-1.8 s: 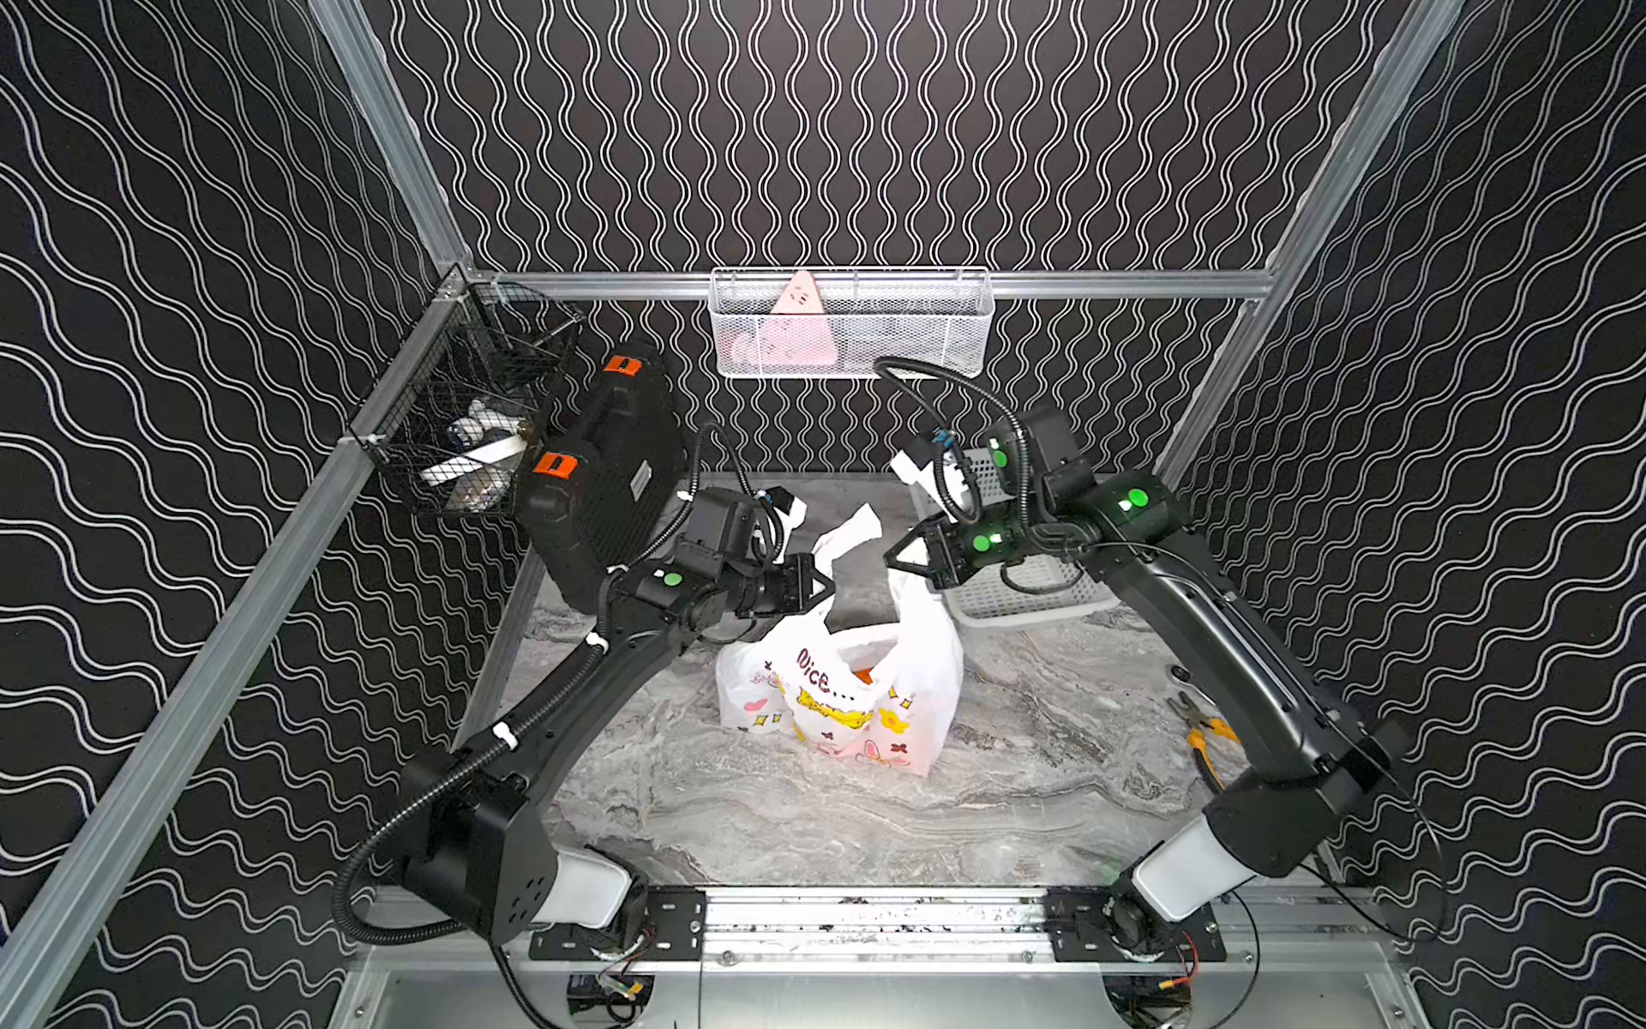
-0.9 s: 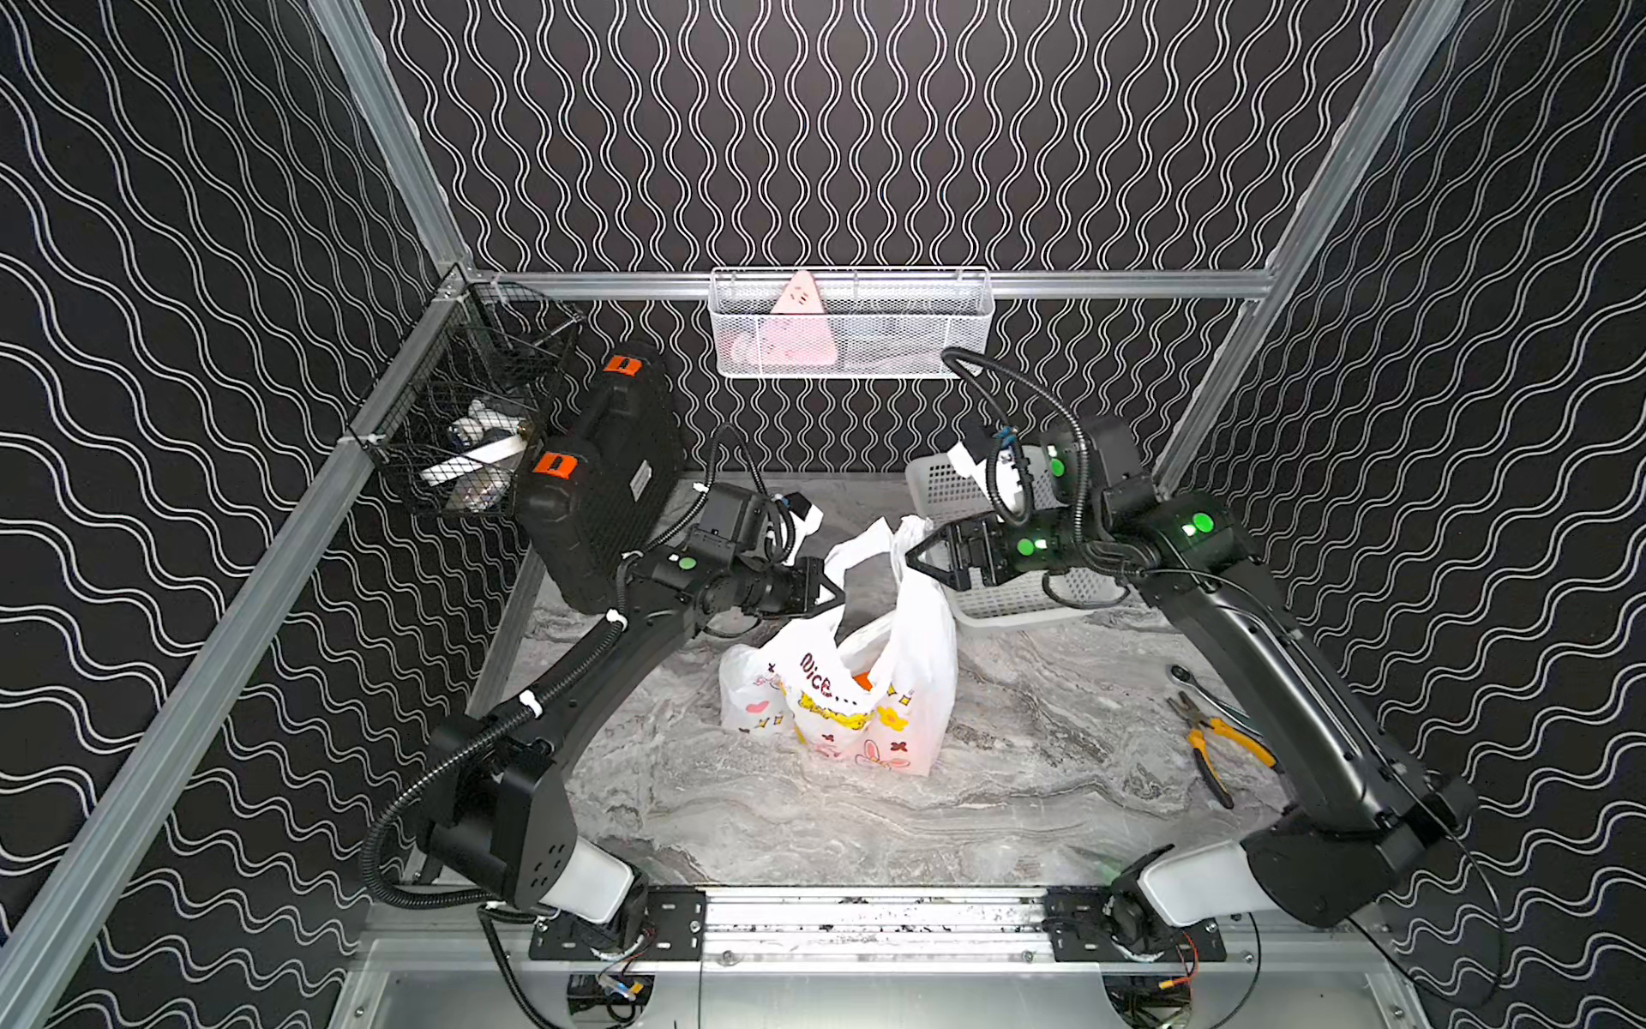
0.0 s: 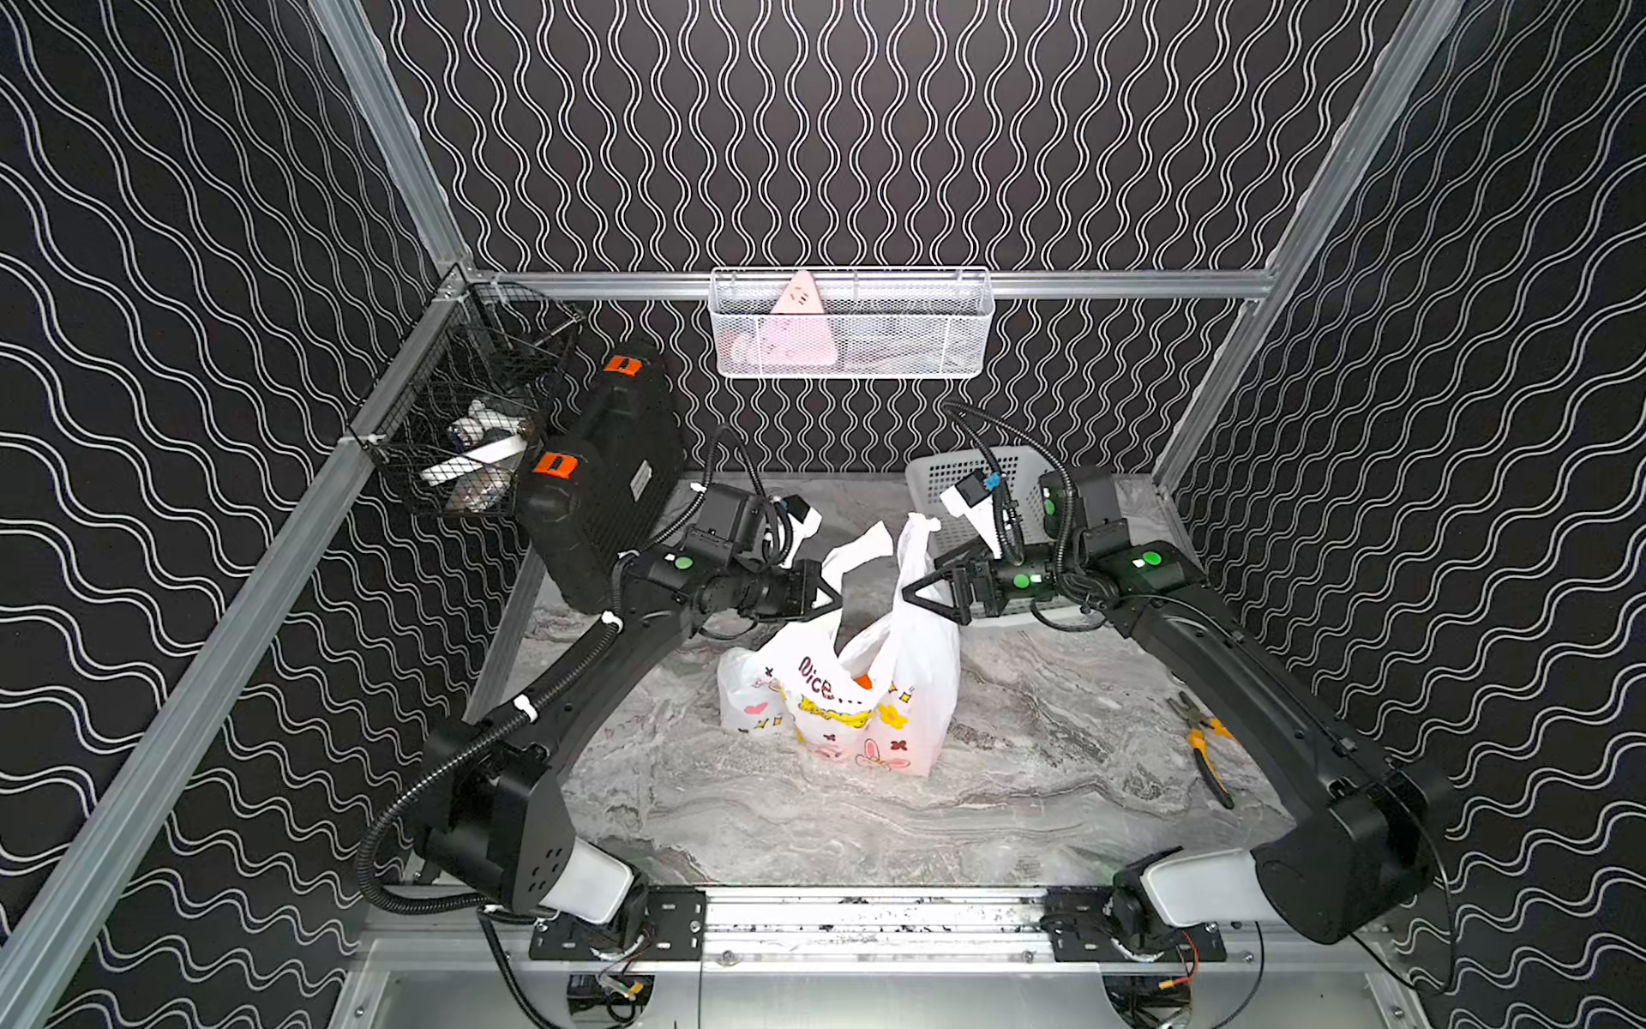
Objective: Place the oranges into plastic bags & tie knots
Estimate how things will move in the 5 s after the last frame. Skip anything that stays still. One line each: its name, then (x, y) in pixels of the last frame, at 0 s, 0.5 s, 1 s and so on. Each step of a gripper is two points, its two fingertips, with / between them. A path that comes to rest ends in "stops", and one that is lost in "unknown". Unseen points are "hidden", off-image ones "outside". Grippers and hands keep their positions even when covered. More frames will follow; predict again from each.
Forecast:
robot's left gripper: (839, 601)/(841, 601) (841, 598)/(843, 598) (842, 598)/(844, 598) (840, 623)/(849, 625) (846, 620)/(851, 622) (849, 620)/(850, 620) (850, 619)/(851, 619) (850, 617)/(851, 617) (849, 621)/(850, 621) (844, 635)/(851, 637) (845, 635)/(860, 641)
robot's right gripper: (905, 593)/(931, 568) (902, 584)/(909, 578) (867, 599)/(868, 598) (857, 607)/(860, 605) (861, 624)/(883, 606) (881, 636)/(905, 612) (920, 626)/(946, 610) (906, 597)/(917, 588) (869, 610)/(870, 610) (869, 621)/(869, 621) (854, 633)/(855, 633)

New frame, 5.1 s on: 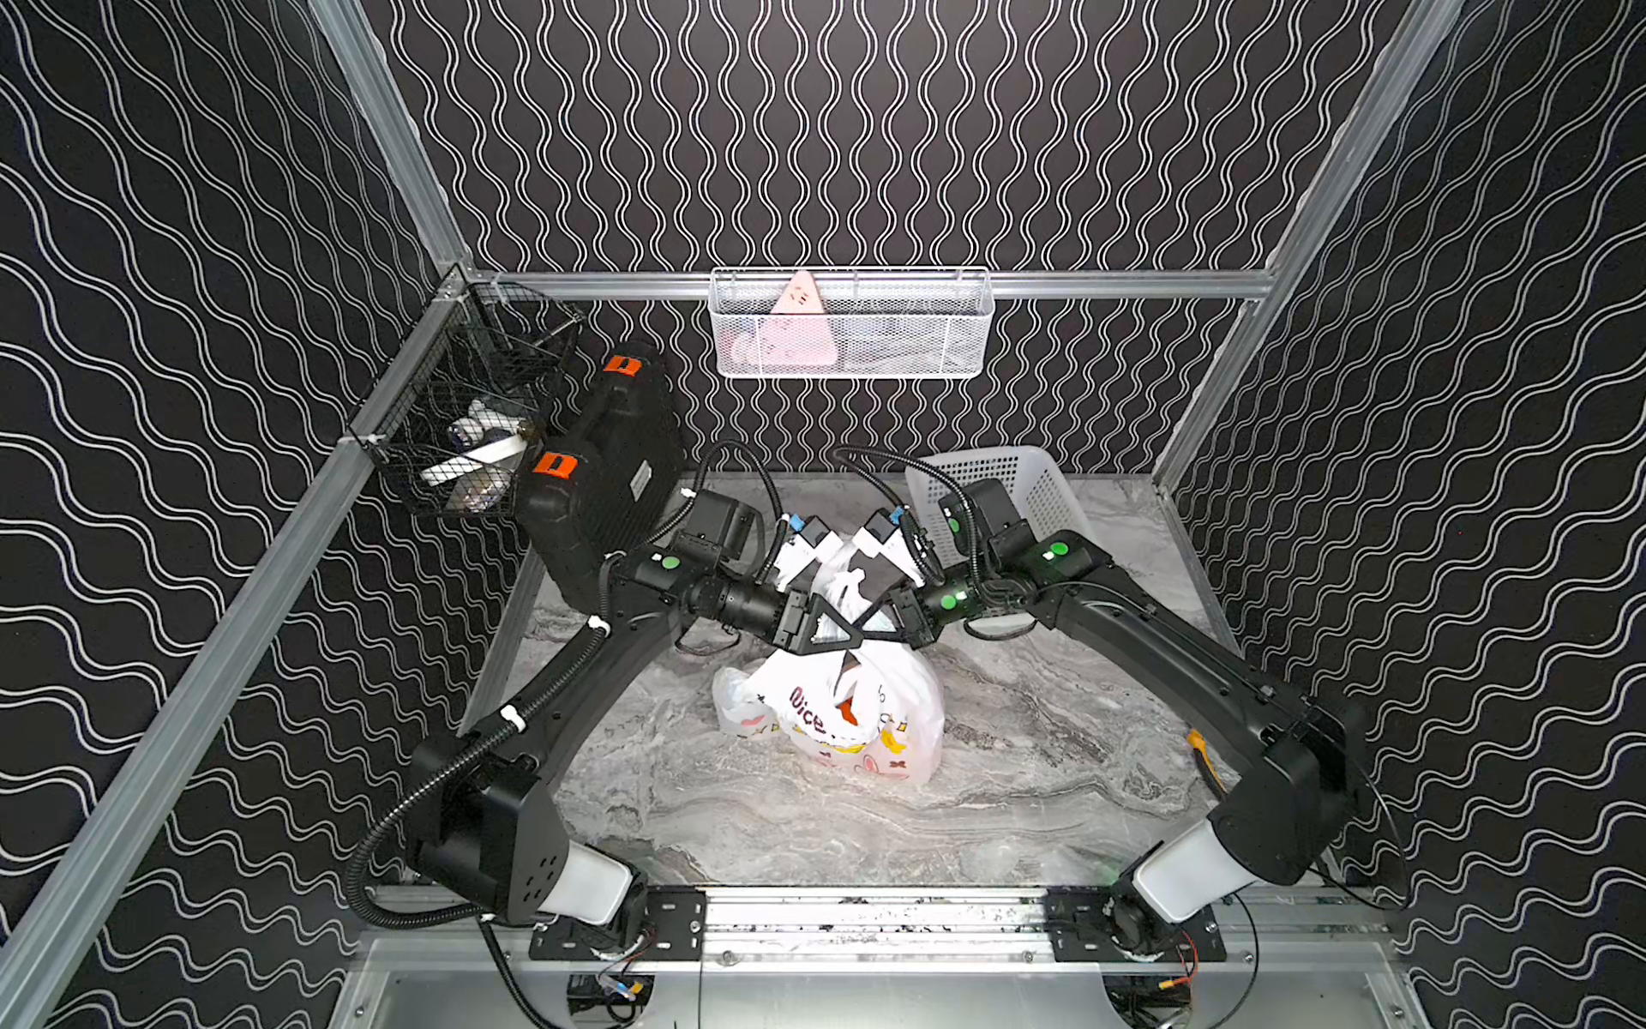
robot's left gripper: (845, 635)/(860, 641) (850, 625)/(862, 630) (854, 629)/(855, 629) (855, 628)/(856, 628) (855, 630)/(855, 630) (854, 629)/(856, 630) (858, 620)/(862, 622) (863, 614)/(865, 615) (864, 609)/(869, 612) (853, 615)/(866, 625) (848, 593)/(870, 611)
robot's right gripper: (852, 632)/(853, 632) (854, 641)/(854, 641) (869, 634)/(884, 621) (848, 548)/(868, 547) (845, 542)/(864, 545) (852, 543)/(852, 543) (898, 559)/(900, 559) (916, 585)/(917, 585) (898, 595)/(899, 596) (896, 570)/(897, 570) (893, 583)/(894, 583)

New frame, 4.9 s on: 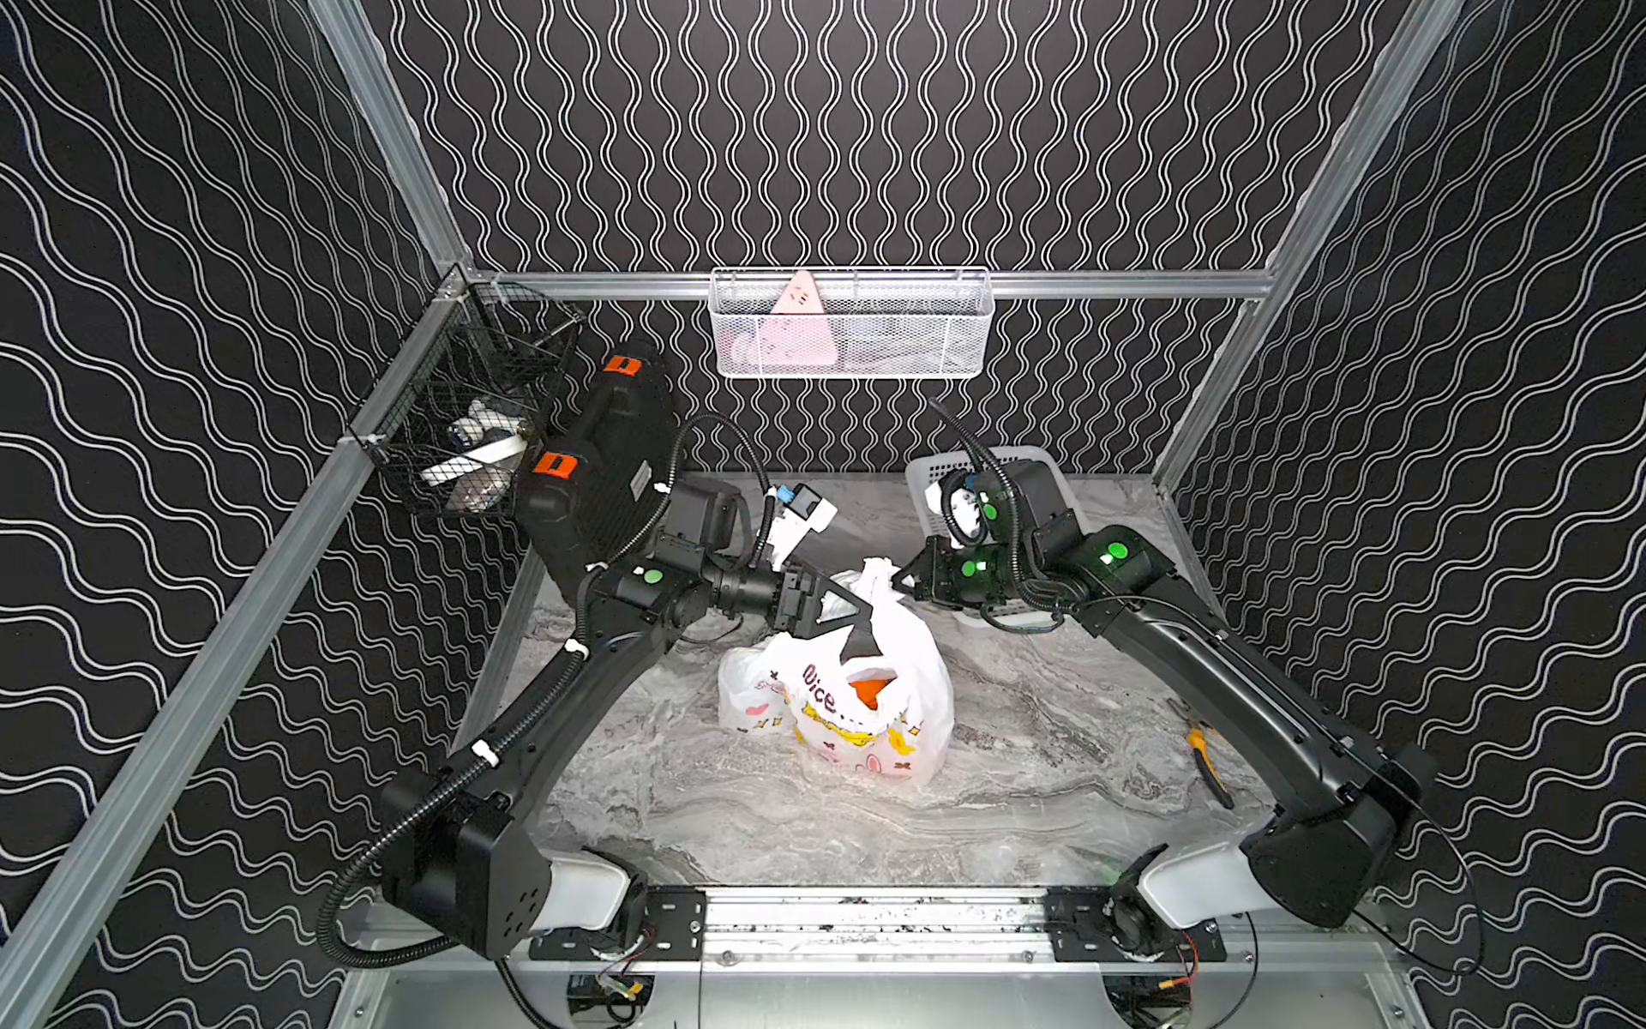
robot's left gripper: (849, 594)/(870, 612) (841, 574)/(872, 598) (859, 570)/(878, 590) (858, 563)/(860, 564) (855, 554)/(857, 555) (851, 554)/(855, 555) (829, 585)/(850, 592) (780, 583)/(825, 595) (749, 592)/(801, 607) (791, 606)/(826, 627) (825, 604)/(845, 622)
robot's right gripper: (893, 582)/(894, 583) (889, 586)/(890, 587) (886, 582)/(887, 583) (898, 570)/(899, 570) (895, 598)/(896, 598) (851, 648)/(853, 648) (858, 638)/(859, 638) (858, 634)/(859, 634) stops

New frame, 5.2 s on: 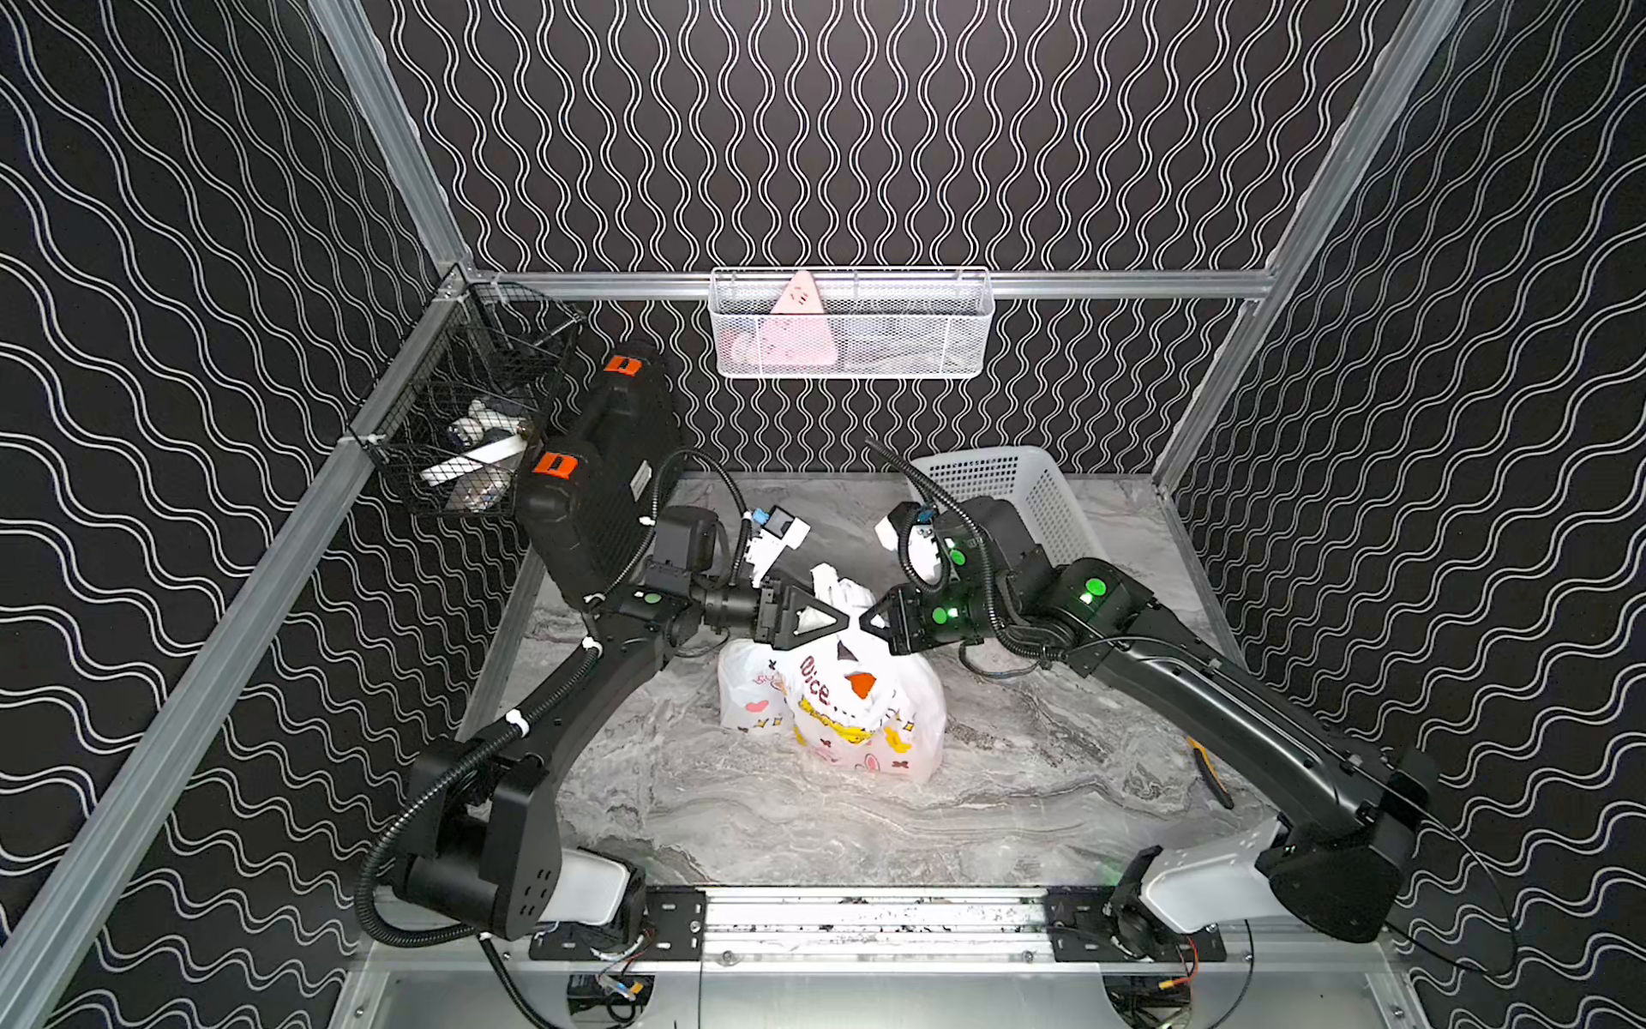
robot's left gripper: (831, 605)/(847, 623) (848, 610)/(850, 613) (851, 599)/(851, 599) (847, 599)/(848, 600) (838, 599)/(844, 603) (836, 604)/(846, 608) (823, 610)/(835, 616) (823, 613)/(838, 621) (826, 608)/(834, 611) stops
robot's right gripper: (863, 622)/(864, 622) (864, 620)/(865, 620) (860, 652)/(861, 651) (858, 631)/(859, 631) (834, 613)/(835, 612) (825, 622)/(826, 622) (827, 612)/(828, 612) (821, 616)/(821, 616) (814, 625)/(815, 624) (801, 597)/(802, 597) (822, 601)/(847, 592)

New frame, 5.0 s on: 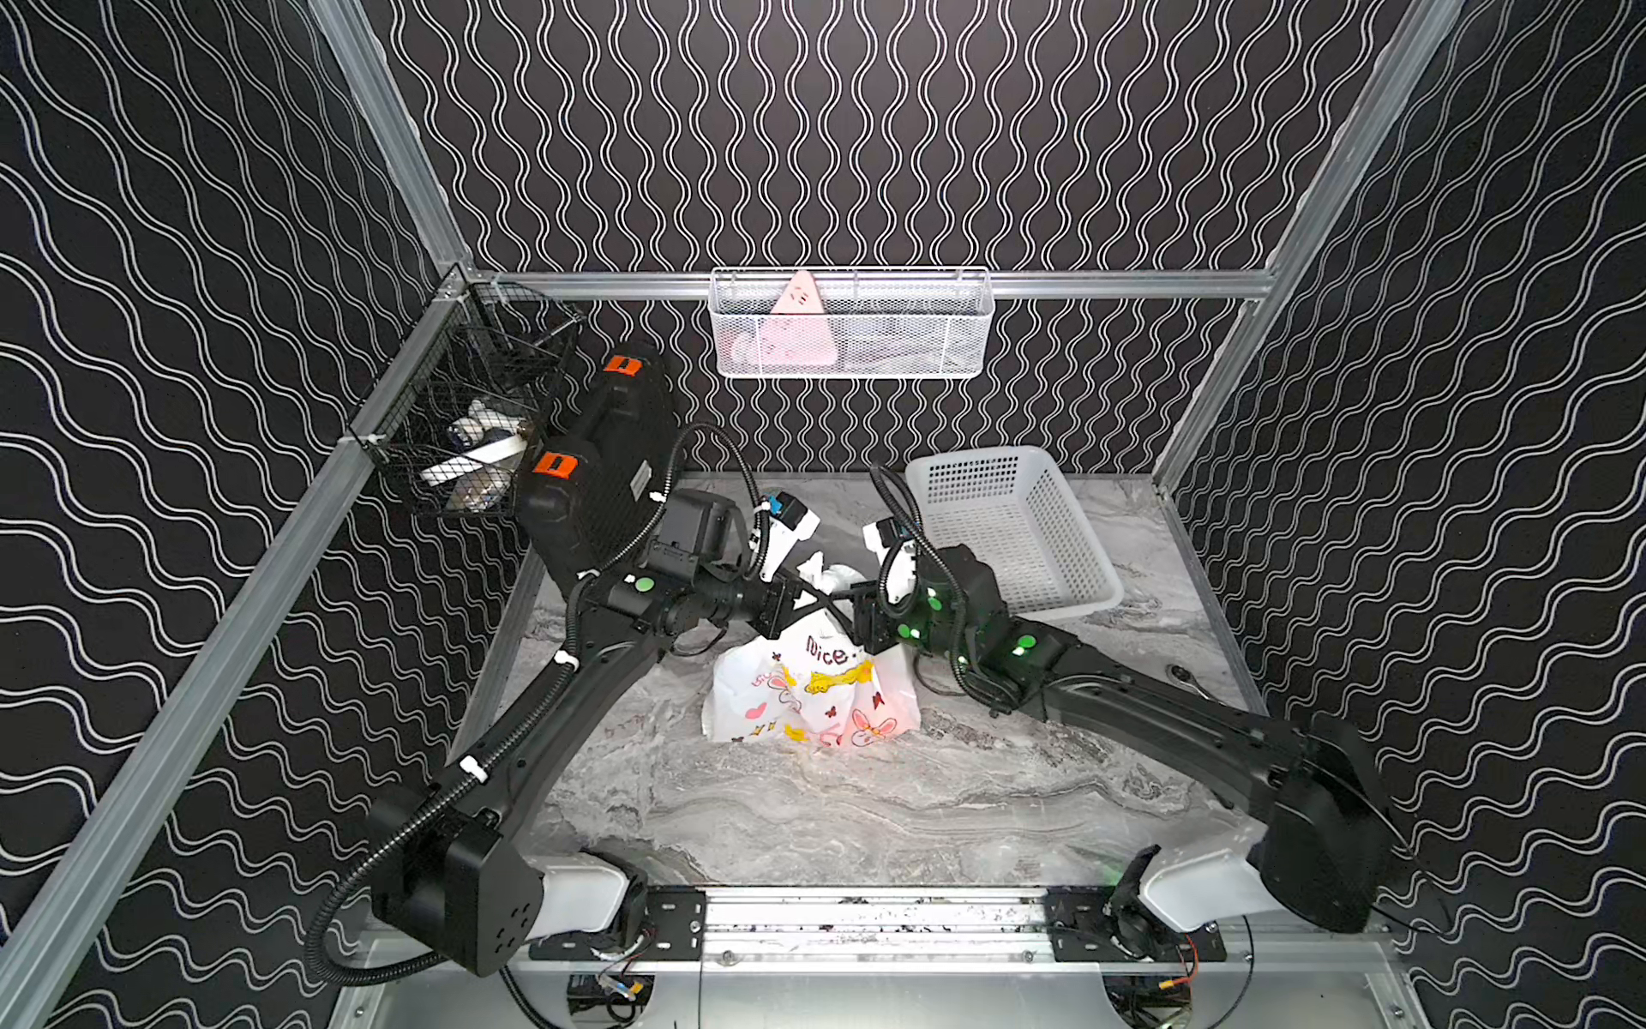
robot's left gripper: (826, 600)/(828, 601) (835, 604)/(836, 605) (834, 607)/(835, 609) (837, 607)/(838, 608) (817, 607)/(846, 630) (815, 637)/(834, 636) (801, 637)/(809, 627) (803, 600)/(812, 594) (804, 618)/(820, 615) (805, 624)/(824, 625) (804, 637)/(823, 636)
robot's right gripper: (822, 601)/(847, 592) (858, 598)/(886, 572) (843, 627)/(859, 586) (818, 615)/(828, 575) (809, 556)/(810, 554) (813, 591)/(816, 585) (819, 603)/(821, 600) (821, 608)/(824, 604) (851, 617)/(878, 587) (864, 651)/(892, 611) (834, 662)/(854, 610)

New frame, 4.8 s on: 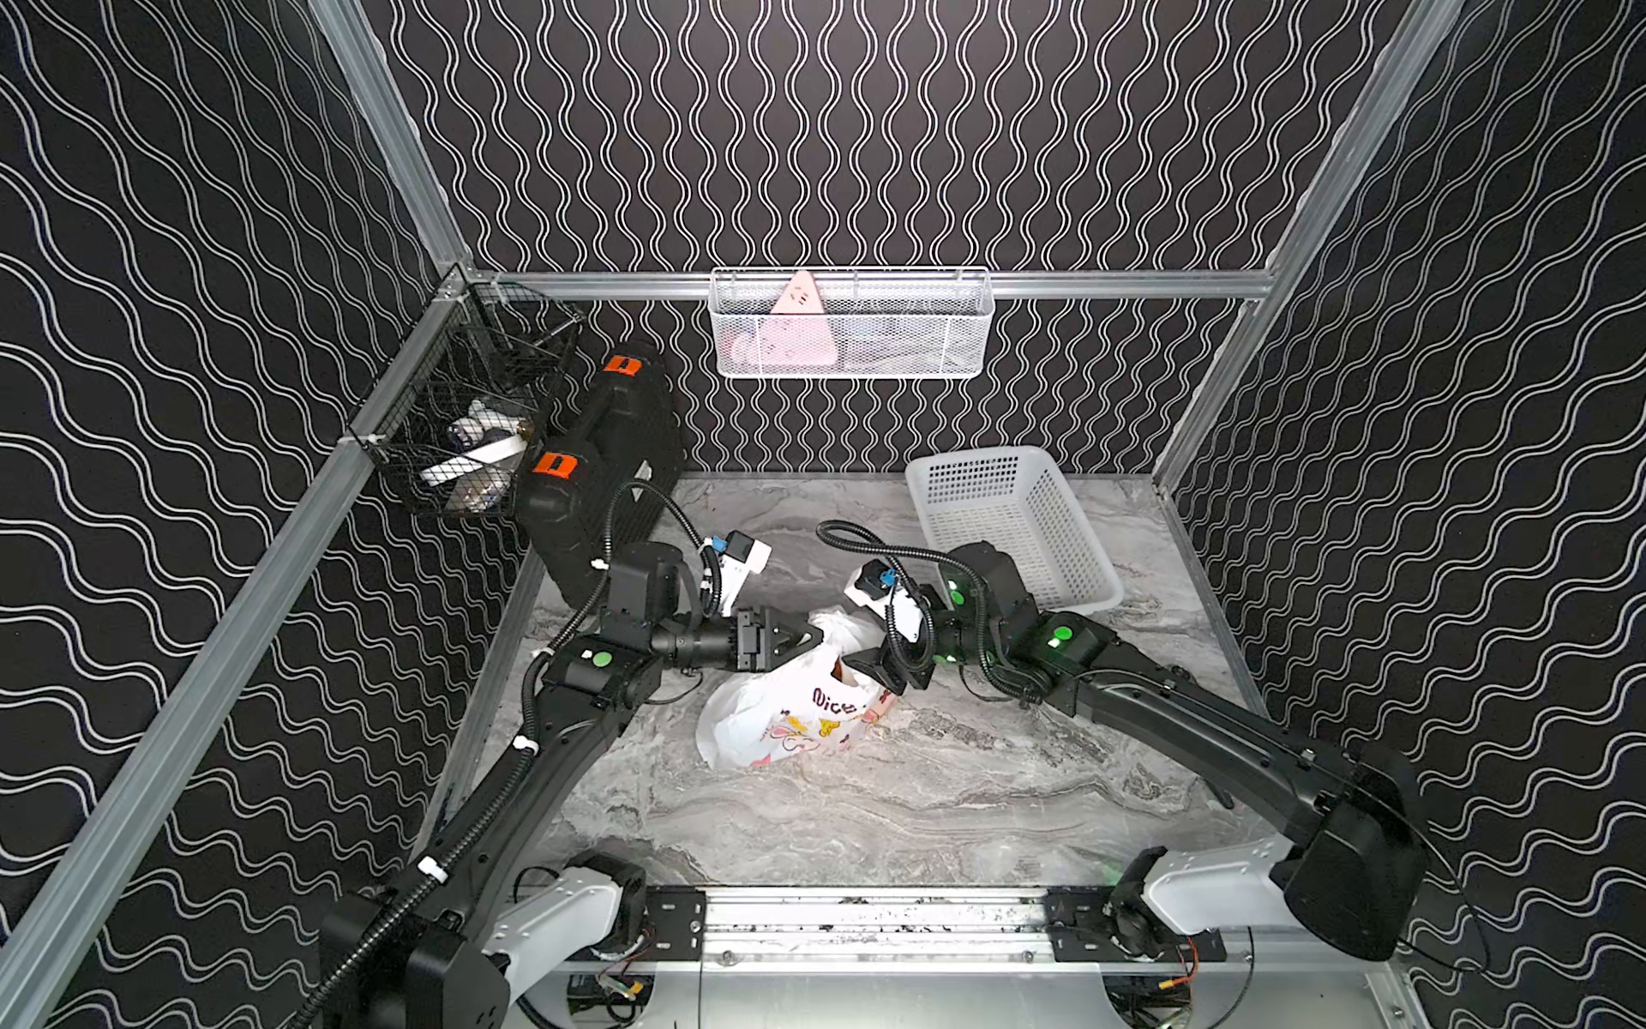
robot's left gripper: (803, 636)/(822, 636) (804, 637)/(823, 637) (783, 617)/(810, 613) (768, 637)/(794, 623) (750, 652)/(779, 640) (751, 651)/(771, 637) (751, 635)/(764, 619) (758, 617)/(765, 605) (764, 616)/(765, 614) (766, 601)/(767, 600) (767, 591)/(768, 590)
robot's right gripper: (845, 659)/(868, 609) (814, 647)/(832, 594) (795, 623)/(807, 591) (771, 622)/(778, 600) (765, 605)/(768, 600) (769, 613)/(771, 610) (772, 613)/(774, 609) (771, 612)/(773, 608) (769, 614)/(776, 604) (822, 650)/(850, 607) (799, 646)/(830, 632)

